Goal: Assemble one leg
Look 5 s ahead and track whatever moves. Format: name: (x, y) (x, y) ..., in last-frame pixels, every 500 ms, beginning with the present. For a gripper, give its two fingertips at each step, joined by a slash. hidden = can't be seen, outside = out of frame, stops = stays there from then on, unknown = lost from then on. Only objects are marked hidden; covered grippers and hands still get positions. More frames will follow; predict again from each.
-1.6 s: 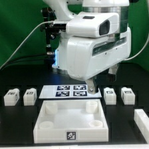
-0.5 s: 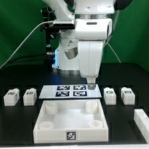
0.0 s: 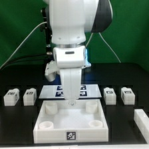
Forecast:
white square tabletop: (71, 122) (71, 122) (71, 122) (71, 123) (80, 125) (101, 128) (109, 129) stops
gripper: (72, 105)/(71, 95) (70, 113)/(70, 101) (70, 108)/(70, 106) (70, 108)/(70, 106) (75, 109)/(75, 108) (94, 116)/(93, 115) (101, 116)/(101, 115) (101, 119)/(100, 112) (102, 122)/(99, 110) (101, 122)/(99, 110) (107, 105)/(113, 95)

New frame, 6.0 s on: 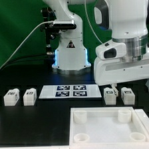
white table leg with tags: (128, 96) (128, 96) (128, 96) (128, 96) (129, 96) (130, 96) (131, 95) (130, 92) (127, 85) (125, 77) (120, 78)
gripper: (122, 96)/(145, 92) (123, 94)/(146, 91) (121, 94)/(144, 92) (123, 96)/(145, 94) (123, 98)/(144, 95) (128, 97)/(138, 96) (128, 97)/(138, 96) (127, 92)/(138, 90) (125, 78)/(136, 76) (120, 67)/(133, 64) (111, 70)/(125, 69)

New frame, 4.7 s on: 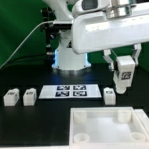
white table leg with tags: (124, 74) (117, 80) (133, 94) (144, 107) (139, 117) (139, 119) (138, 120) (137, 121) stops
gripper: (117, 70)/(130, 67) (111, 74)/(124, 72) (132, 91)/(146, 89) (136, 101)/outside (130, 110)/(145, 108) (130, 114)/(144, 111) (129, 115)/(147, 111) (122, 116)/outside (122, 117)/outside (120, 112)/outside (123, 115)/outside

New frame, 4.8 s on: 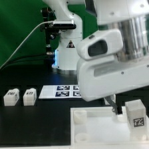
white table leg with tags: (137, 121) (138, 121) (138, 121) (138, 120) (138, 120) (138, 119) (138, 119) (138, 119) (138, 119) (139, 117) (141, 115)
gripper: (122, 113)/outside (124, 117)/outside (130, 116)/(144, 112) (132, 113)/(147, 114) (139, 112)/outside (139, 111)/outside (131, 107)/outside (126, 110)/outside (128, 118)/outside (139, 114)/outside (146, 115)/(146, 115)

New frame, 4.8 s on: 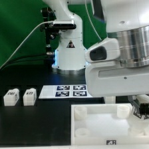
white table leg with tags: (140, 115) (143, 116) (143, 116) (140, 115) (138, 115) (137, 115) (135, 116) (138, 118) (141, 119) (140, 120) (139, 120)
gripper: (146, 114)/(147, 114) (146, 115)/(147, 115) (134, 112)/outside (129, 119)/outside (134, 118)/outside (134, 119)/(148, 115) (129, 118)/(145, 119) (128, 117)/(139, 122) (137, 116)/(143, 122) (136, 107)/outside (128, 112)/outside

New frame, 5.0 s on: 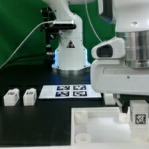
white table leg with tags: (139, 120) (140, 120) (140, 120) (140, 121) (140, 122) stops
gripper: (128, 112)/outside (131, 116)/outside (135, 115)/outside (138, 116)/(143, 122) (135, 115)/outside (127, 117)/outside (123, 118)/outside (130, 115)/(146, 117) (131, 113)/(136, 120) (130, 110)/(139, 123) (126, 111)/outside

